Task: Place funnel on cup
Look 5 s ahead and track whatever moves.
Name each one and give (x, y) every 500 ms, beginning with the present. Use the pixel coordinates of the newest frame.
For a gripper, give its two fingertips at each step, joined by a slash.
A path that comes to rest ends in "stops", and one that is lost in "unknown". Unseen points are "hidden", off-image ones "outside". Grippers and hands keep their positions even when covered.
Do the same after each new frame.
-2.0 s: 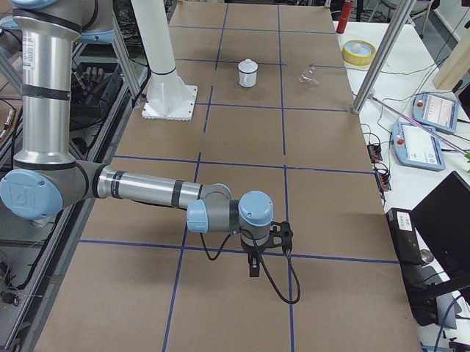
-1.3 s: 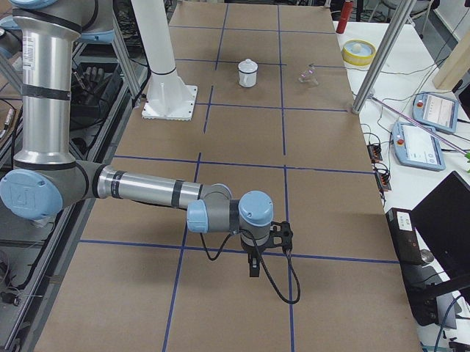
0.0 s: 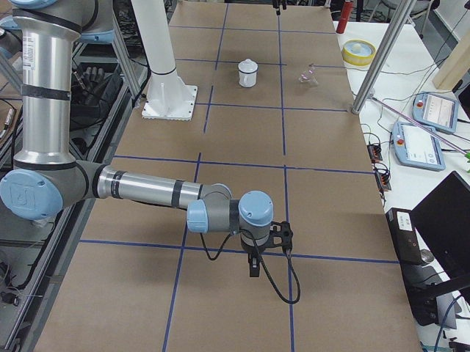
white lid with knob: (248, 65) (248, 65) (248, 65) (248, 65) (248, 65) (249, 54) (250, 46) (249, 52) (246, 59) (243, 64) (242, 66)
robot's left gripper: (273, 30)/(269, 36) (255, 50)/(254, 57) (248, 59)/(249, 67) (247, 63)/(248, 69) (247, 64)/(247, 67) (250, 54)/(250, 57) (250, 43)/(248, 46) (248, 55)/(247, 57) (244, 61)/(243, 63) stops

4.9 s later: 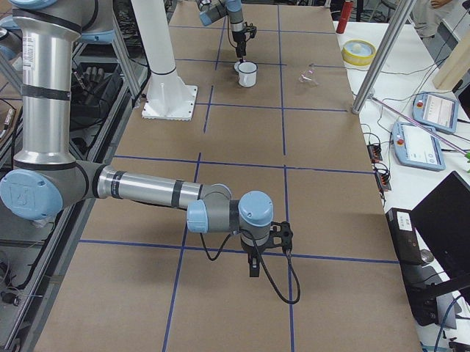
clear glass funnel: (308, 76) (308, 76) (308, 76) (308, 76) (308, 76) (309, 74) (309, 71) (294, 57) (278, 41) (267, 40) (260, 50)
robot's left gripper: (244, 61)/(242, 66) (258, 46)/(257, 52) (276, 46)/(281, 46) (297, 65)/(306, 62) (305, 74)/(314, 71) (309, 76)/(315, 74) (314, 70)/(315, 70) (310, 52)/(311, 52) (286, 36)/(286, 36) (259, 53)/(259, 54) (253, 67)/(253, 67)

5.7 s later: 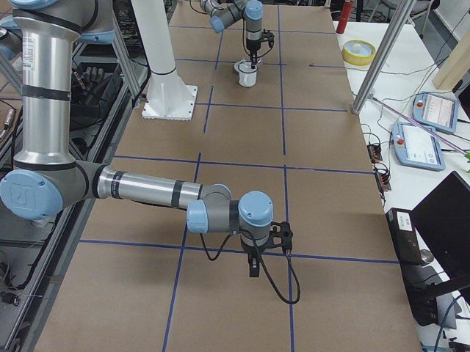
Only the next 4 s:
robot's left gripper: (252, 72)/(252, 73) (251, 71)/(252, 75) (260, 53)/(257, 61) (275, 19)/(268, 26) (264, 1)/(259, 7) outside/(251, 0) stops

